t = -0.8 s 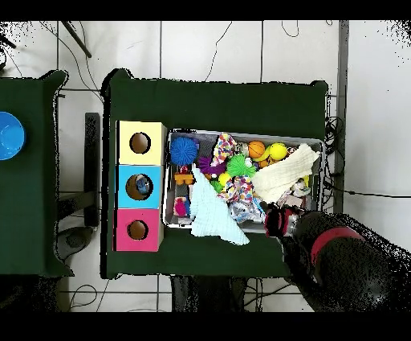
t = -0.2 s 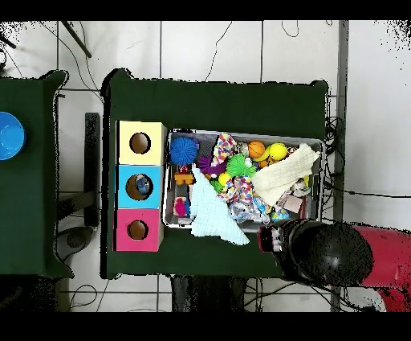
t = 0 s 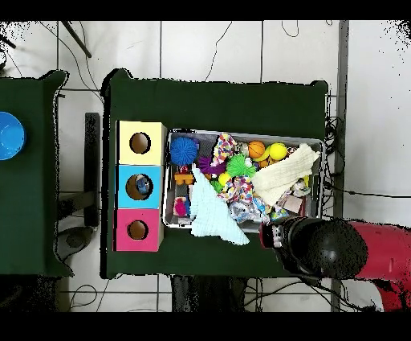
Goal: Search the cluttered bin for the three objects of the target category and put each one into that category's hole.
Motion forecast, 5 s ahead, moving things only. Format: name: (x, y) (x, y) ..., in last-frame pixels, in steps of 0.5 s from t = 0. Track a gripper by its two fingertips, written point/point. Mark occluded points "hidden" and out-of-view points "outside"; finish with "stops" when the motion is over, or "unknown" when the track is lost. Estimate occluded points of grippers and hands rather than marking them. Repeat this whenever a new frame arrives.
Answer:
gripper: (274, 224)/(289, 223) (273, 212)/(286, 211) (266, 214)/(278, 213) (262, 219)/(273, 218) (267, 216)/(279, 217) (266, 204)/(278, 204) (264, 202)/(276, 203) (265, 202)/(277, 202) (272, 201)/(283, 202) (280, 198)/(292, 200) (287, 196)/(300, 197)

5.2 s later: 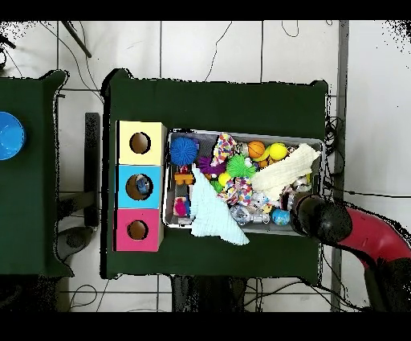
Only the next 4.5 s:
white and blue patterned cloth: (252, 209) (252, 209) (250, 210) (247, 211) (245, 212) (243, 212) (242, 212) stops
gripper: (287, 195)/(300, 197) (282, 194)/(294, 195) (269, 196)/(282, 196) (260, 200)/(272, 200) (254, 200)/(266, 201) (249, 198)/(261, 198) (250, 190)/(262, 192) (252, 189)/(257, 190) (253, 188)/(253, 188) (254, 191)/(254, 191)

